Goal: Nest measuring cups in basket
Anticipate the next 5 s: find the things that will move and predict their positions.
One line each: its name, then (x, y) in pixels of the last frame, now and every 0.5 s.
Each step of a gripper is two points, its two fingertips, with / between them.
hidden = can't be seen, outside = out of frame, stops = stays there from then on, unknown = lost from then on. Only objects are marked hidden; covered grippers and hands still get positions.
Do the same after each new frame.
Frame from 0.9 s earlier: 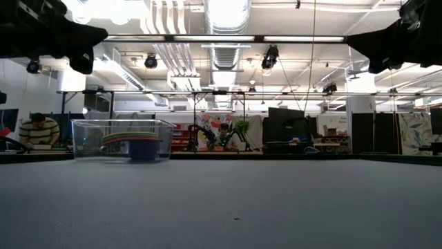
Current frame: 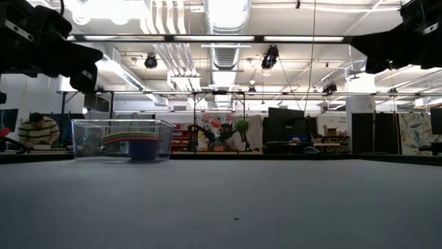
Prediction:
robot's right gripper: (357, 51)/(357, 51) (351, 75)/(351, 75) (347, 85)/(347, 85) stops

